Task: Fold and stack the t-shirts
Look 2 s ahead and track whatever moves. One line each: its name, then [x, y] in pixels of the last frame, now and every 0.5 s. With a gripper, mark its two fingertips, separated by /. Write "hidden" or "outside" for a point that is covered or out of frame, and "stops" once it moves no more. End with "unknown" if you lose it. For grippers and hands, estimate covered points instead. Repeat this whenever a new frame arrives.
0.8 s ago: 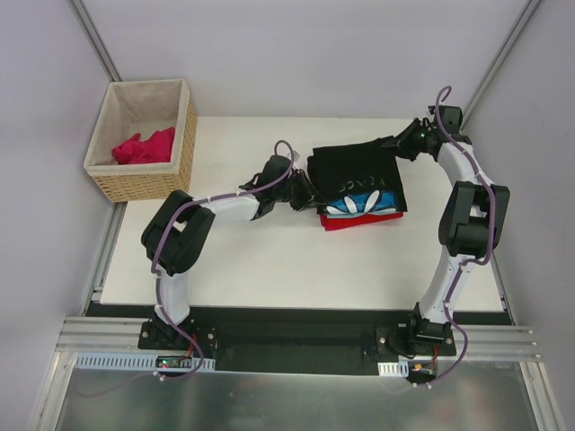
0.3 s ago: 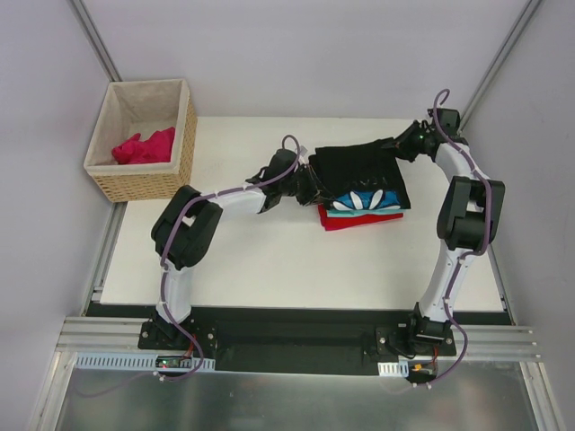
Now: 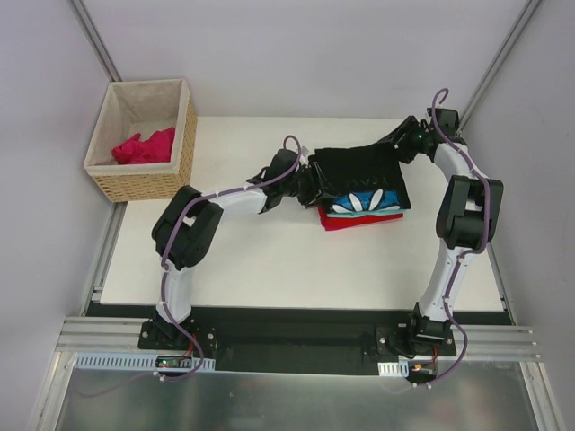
robot's left gripper: [331, 202]/[341, 195] [309, 219]/[329, 206] [283, 202]/[303, 190] [250, 223]/[275, 215] [241, 232]/[267, 225]
robot's right gripper: [379, 142]/[387, 153] [382, 136]/[400, 153] [347, 114]/[370, 124] [301, 204]/[325, 202] [283, 218]/[307, 211]

